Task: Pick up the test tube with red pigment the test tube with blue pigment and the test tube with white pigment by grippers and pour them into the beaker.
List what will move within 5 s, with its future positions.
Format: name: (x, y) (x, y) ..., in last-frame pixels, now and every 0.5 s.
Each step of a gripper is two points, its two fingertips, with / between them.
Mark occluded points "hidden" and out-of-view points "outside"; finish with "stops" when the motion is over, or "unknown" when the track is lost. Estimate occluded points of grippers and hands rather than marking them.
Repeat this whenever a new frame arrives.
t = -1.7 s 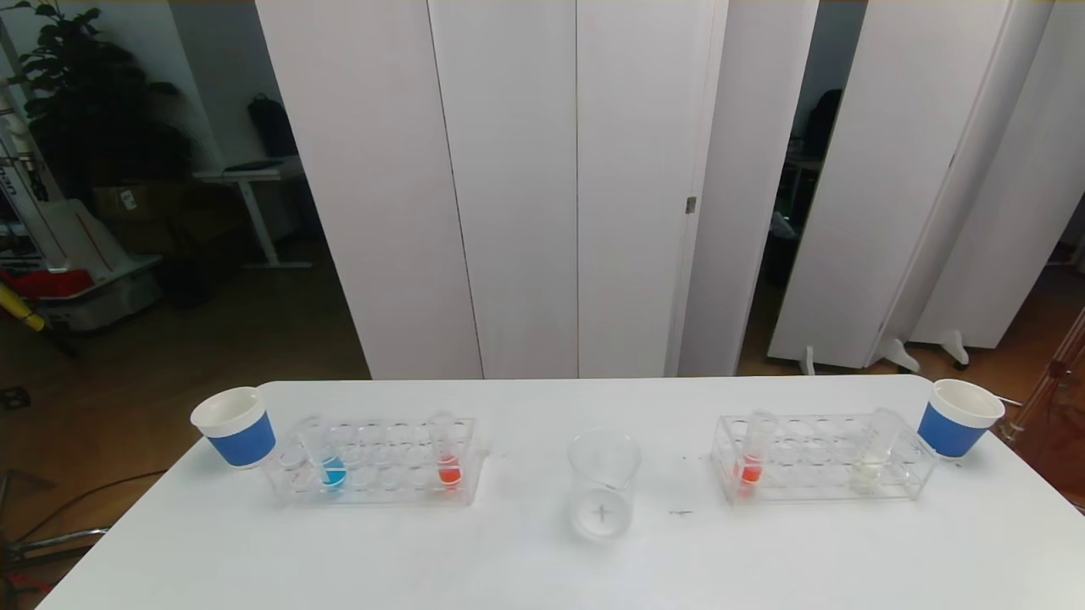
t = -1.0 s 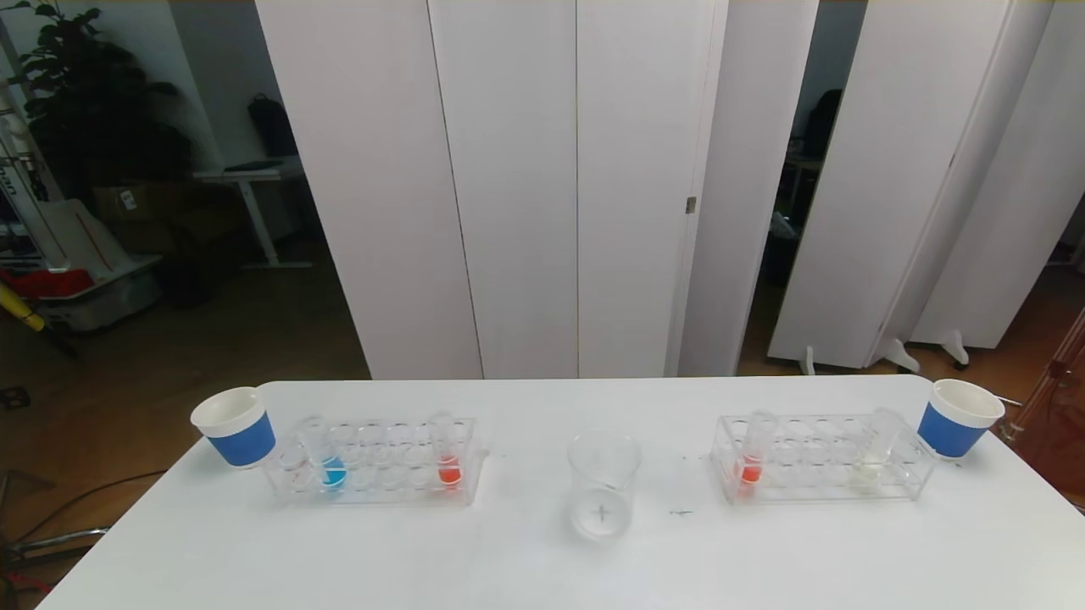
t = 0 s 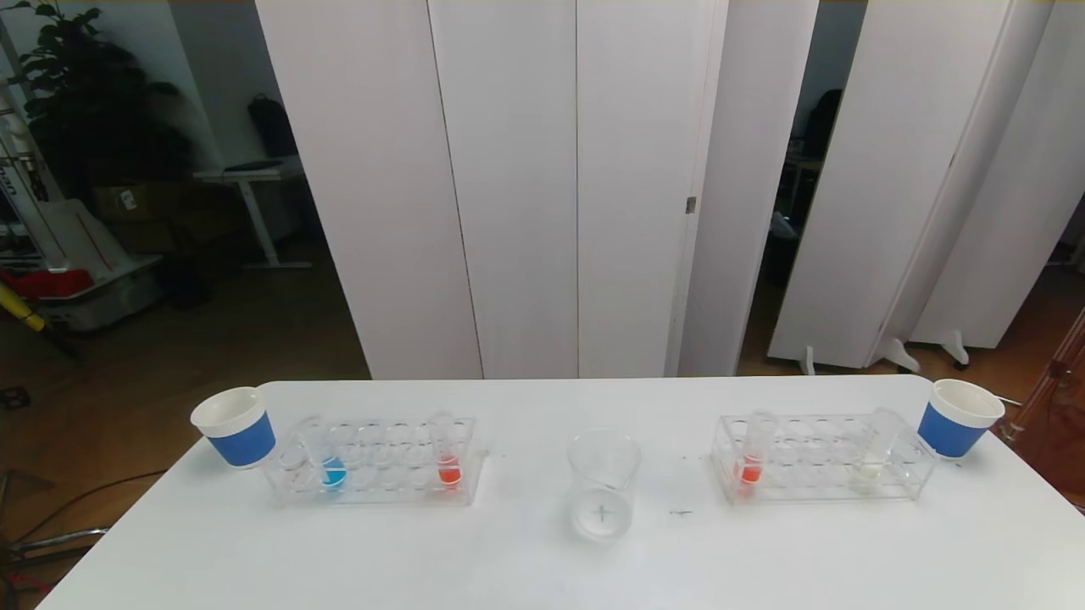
robot's right gripper: outside outside outside outside outside (1079, 414)/outside (923, 412)/(1020, 405) (847, 480)/(930, 461) (806, 480)/(886, 458) (768, 460)/(845, 442) (734, 454)/(809, 437)

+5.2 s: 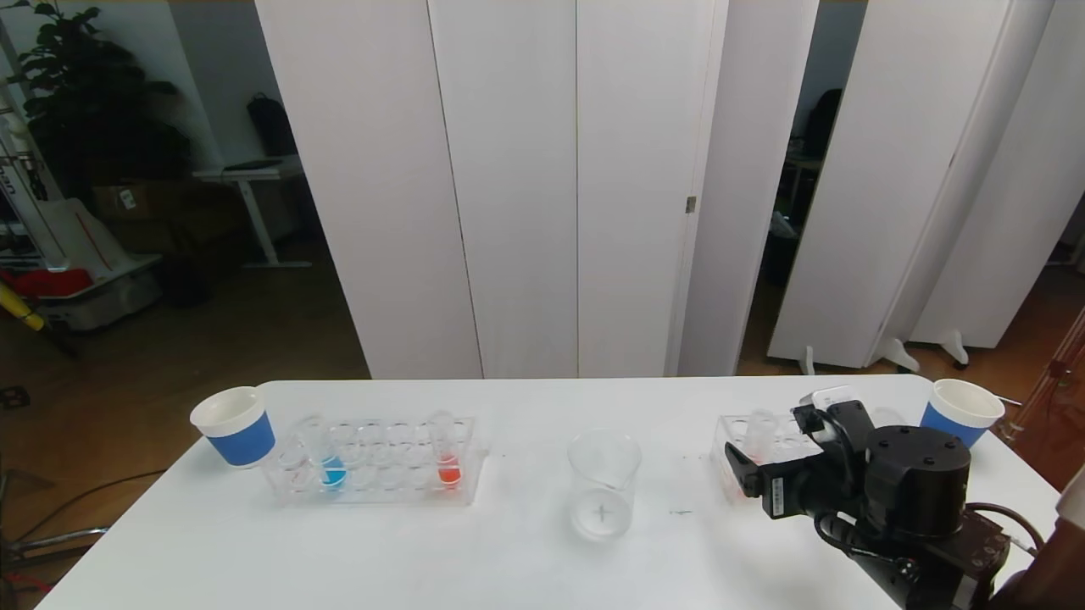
test tube with red pigment: (754, 452) (754, 452) (754, 452) (754, 452) (753, 451) (754, 447) (758, 434) (762, 406) (759, 346) (730, 279) (695, 269)
robot's right gripper: (733, 451)/(808, 436) (724, 445)/(800, 430) (715, 439)/(789, 426) (716, 438)/(776, 427) (735, 432)/(757, 428) (734, 431)/(757, 427) (740, 421)/(763, 418) (750, 383)/(773, 381) (745, 330)/(768, 327) (710, 263)/(730, 259) (675, 261)/(693, 251)

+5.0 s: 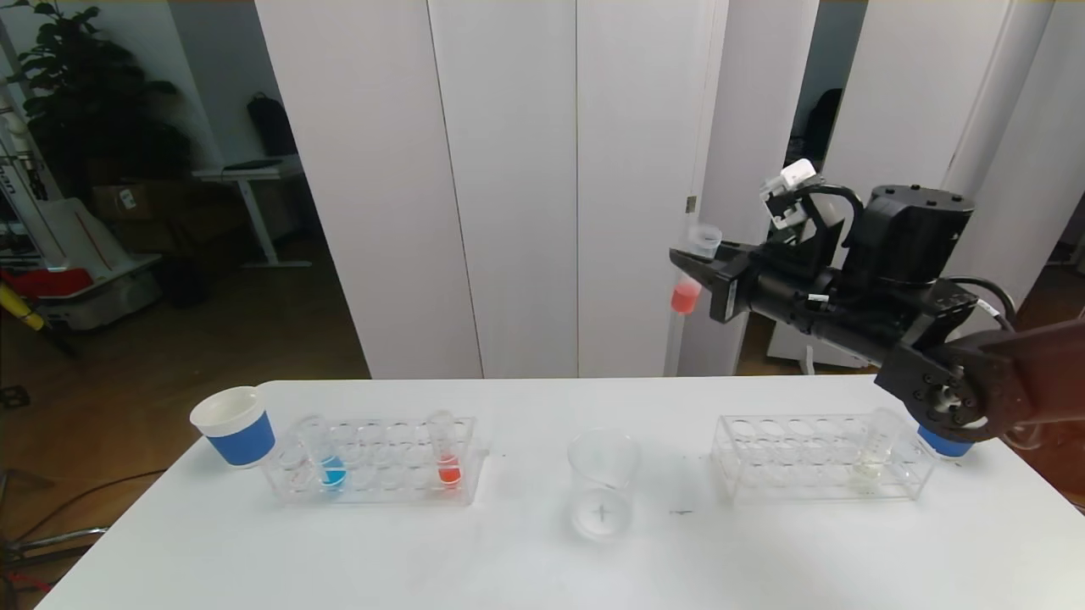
test tube with red pigment: (695, 269) (676, 297) (656, 325) (640, 348) (639, 350) (637, 352) (633, 343) (628, 336) (621, 338) (613, 340) (607, 343)
robot's right gripper: (675, 261)/(693, 251) (636, 302)/(651, 290) (619, 331)/(632, 313) (622, 359)/(629, 332) (623, 360)/(628, 331) (621, 366)/(623, 338) (619, 354)/(620, 328) (612, 349)/(613, 323) (603, 357)/(603, 333) (598, 355)/(598, 331) (593, 358)/(592, 335)

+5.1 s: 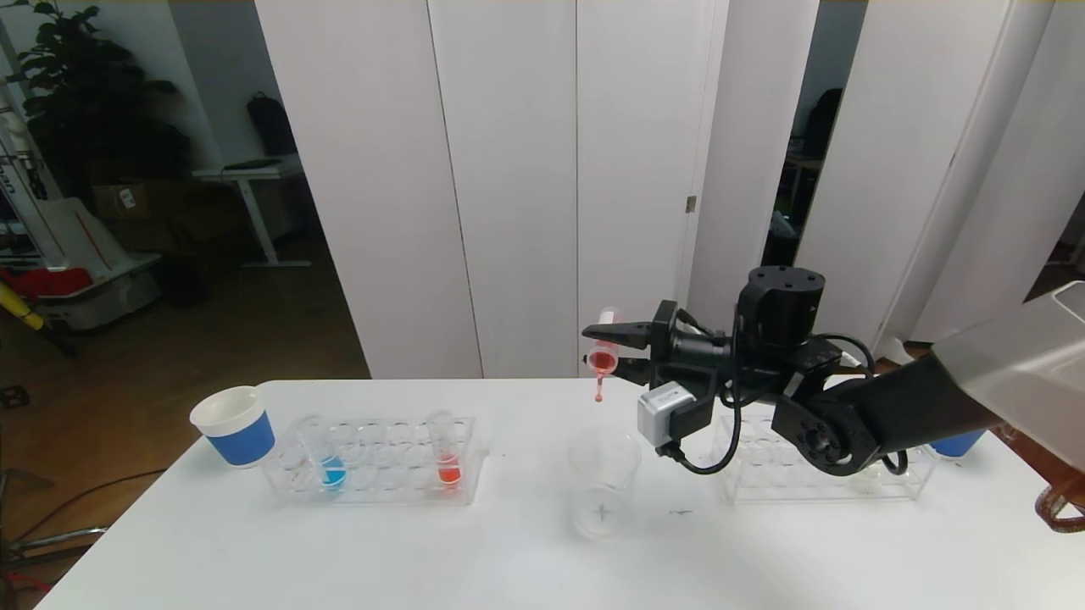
test tube with red pigment: (605, 344) (604, 336) (604, 334) (607, 329) (607, 322) (609, 314) (632, 301) (656, 288) (689, 275) (782, 268) (875, 260)
robot's right gripper: (592, 357)/(591, 334) (590, 350)/(588, 328) (595, 349)/(593, 328) (594, 346)/(592, 325) (593, 341)/(591, 319) (594, 331)/(593, 309) (605, 303)/(606, 279) (632, 270)/(642, 244) (662, 270)/(684, 258) (709, 302)/(734, 300) (792, 280)/(820, 279)

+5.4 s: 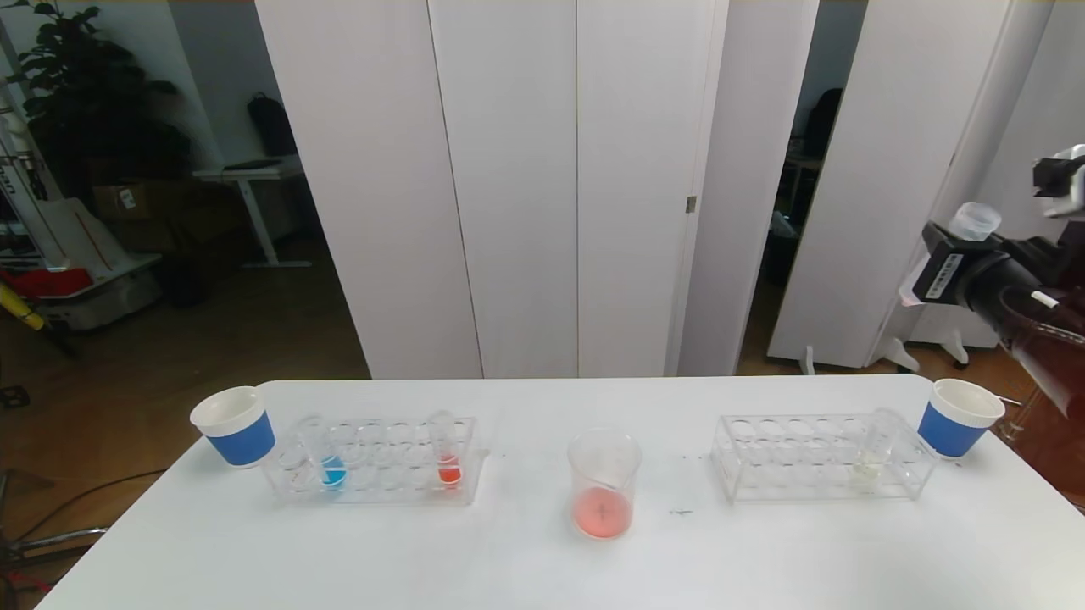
test tube with red pigment: (949, 254) (983, 282) (1017, 310) (1031, 344) (1005, 375) (982, 389) (976, 393) (965, 403) (953, 412) stops
robot's right gripper: (919, 238)/(951, 241) (1061, 236)/outside (1043, 276)/(1074, 284) (1017, 328)/(1045, 337) (986, 362)/(1011, 370) (965, 373)/(990, 381) (961, 375)/(987, 383) (933, 372)/(1014, 396) (946, 358)/(1030, 382) (988, 308)/(1081, 330) (1055, 273)/outside

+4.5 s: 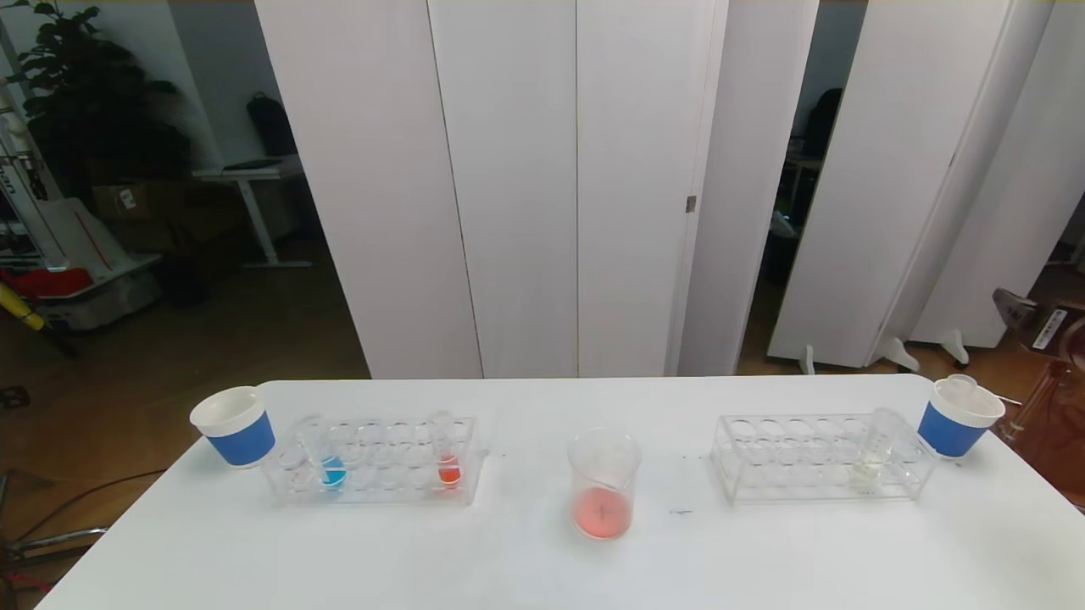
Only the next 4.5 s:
robot's right gripper: (992, 303)/outside (1059, 274)/outside outside outside outside outside outside stops

